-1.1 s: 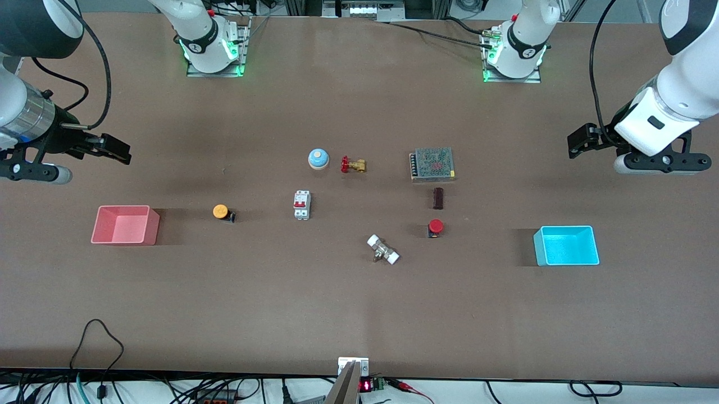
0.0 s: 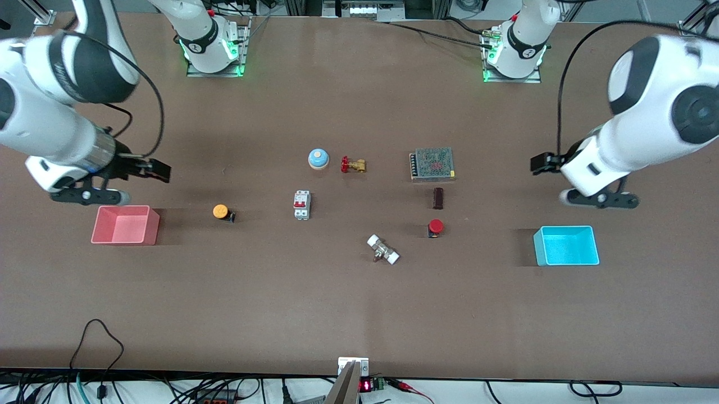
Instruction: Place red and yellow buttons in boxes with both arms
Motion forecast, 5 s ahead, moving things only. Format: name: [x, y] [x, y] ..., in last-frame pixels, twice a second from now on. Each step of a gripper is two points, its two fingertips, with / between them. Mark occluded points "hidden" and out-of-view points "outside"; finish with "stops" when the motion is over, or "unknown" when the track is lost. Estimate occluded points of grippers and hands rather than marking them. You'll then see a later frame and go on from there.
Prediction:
red push button: [435, 228] [435, 228] hidden hidden hidden hidden hidden hidden hidden hidden [563, 241]
robot's left gripper: [534, 172]/[573, 175] [468, 217]/[503, 220] [422, 231]/[453, 231] [423, 231]/[453, 232] [426, 231]/[442, 232] [433, 232]/[445, 233] [527, 240]/[541, 239] [575, 247]/[589, 246] [558, 247]/[571, 246] [555, 245]/[568, 244] [553, 249]/[585, 248]
robot's right gripper: [130, 177]/[167, 180] [173, 201]/[206, 203] [194, 208]/[224, 213] [205, 215]/[234, 219] [209, 215]/[237, 218] [213, 215]/[236, 218] [219, 216]/[232, 217] [169, 214]/[184, 215] [96, 212]/[111, 211] [116, 233]/[130, 232] [126, 233]/[140, 232]

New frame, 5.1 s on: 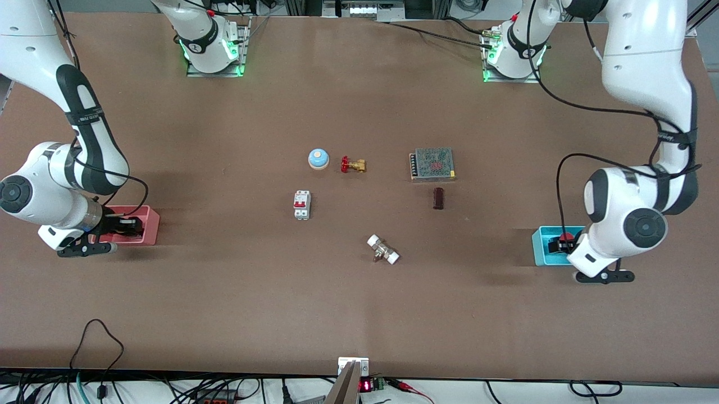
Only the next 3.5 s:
robot's left gripper: [555, 250]/[588, 249] [585, 241]/[626, 239] [582, 190]/[629, 193] [579, 167]/[623, 173] [578, 161]/[624, 165] stops
robot's right gripper: [126, 233]/[140, 231] [120, 233]/[143, 230] [105, 233]/[137, 230] [87, 204]/[125, 200] [102, 157]/[145, 155] [92, 152]/[134, 151] stops

